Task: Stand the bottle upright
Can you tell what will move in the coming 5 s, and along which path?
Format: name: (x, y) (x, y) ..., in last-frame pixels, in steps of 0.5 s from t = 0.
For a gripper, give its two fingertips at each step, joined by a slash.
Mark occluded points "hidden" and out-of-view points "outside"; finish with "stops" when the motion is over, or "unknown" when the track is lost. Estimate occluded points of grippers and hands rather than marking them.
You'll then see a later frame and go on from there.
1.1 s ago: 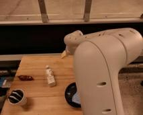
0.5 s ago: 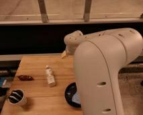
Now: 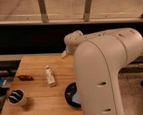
robot's right gripper: (63, 59)/(76, 57) (63, 59)/(76, 57) (63, 59)/(76, 57) (59, 58)/(70, 58) (52, 60)/(64, 58) (48, 64)/(60, 60) (48, 64)/(59, 60) (44, 68)/(55, 64) (43, 70)/(54, 66) (43, 72)/(55, 68) (44, 72)/(55, 69)

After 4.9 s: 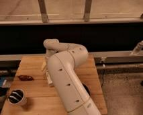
robot's right gripper: (44, 72)/(55, 69) (45, 72)/(54, 69) (48, 71)/(50, 70) (49, 68)/(49, 68) (50, 62)/(51, 62) (51, 56)/(52, 56) (51, 52)/(52, 52) (53, 52)/(54, 51) (53, 51)/(53, 51) (53, 51)/(54, 51) (50, 53)/(55, 51)

